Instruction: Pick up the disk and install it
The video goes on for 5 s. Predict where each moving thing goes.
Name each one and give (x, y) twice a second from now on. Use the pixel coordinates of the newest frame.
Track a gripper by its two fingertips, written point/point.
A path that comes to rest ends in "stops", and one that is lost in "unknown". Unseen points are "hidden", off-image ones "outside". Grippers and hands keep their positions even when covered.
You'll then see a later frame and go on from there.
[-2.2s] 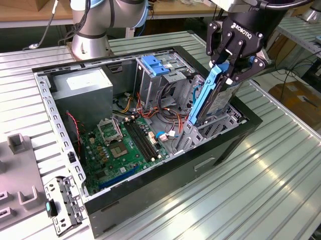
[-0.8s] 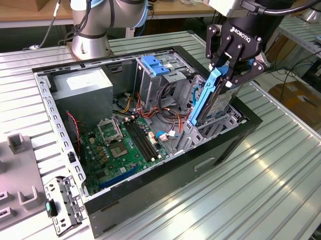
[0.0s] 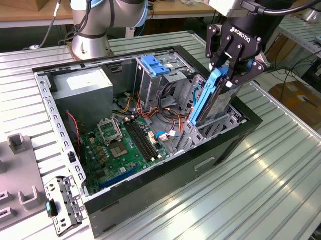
hard disk in blue caddy: (218, 94) (203, 125) (200, 131) stops
gripper: (212, 82)/(220, 91) (208, 86)/(219, 97) (208, 92)/(215, 99) (209, 98)/(210, 99) (208, 102)/(208, 102) (206, 105)/(206, 105) stops

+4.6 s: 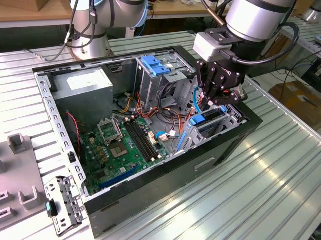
gripper: (205, 107)/(205, 107) (207, 106)/(208, 106) (208, 106)/(208, 106) (208, 105)/(208, 106) (209, 105)/(209, 105) (209, 105)/(209, 105) (209, 105)/(209, 105) (209, 105)/(209, 105) (209, 105)/(210, 105) (217, 102)/(217, 102) (222, 99)/(222, 100)

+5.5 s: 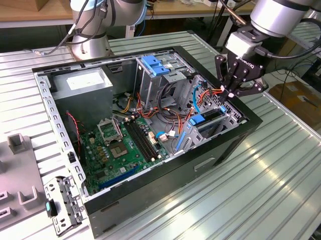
gripper: (224, 99)/(224, 99) (224, 99)/(224, 99) (224, 98)/(225, 98) (224, 98)/(225, 98) (225, 98)/(225, 98) (225, 98)/(225, 98) (225, 97)/(225, 98) (227, 96)/(227, 96) (228, 94)/(228, 94) stops

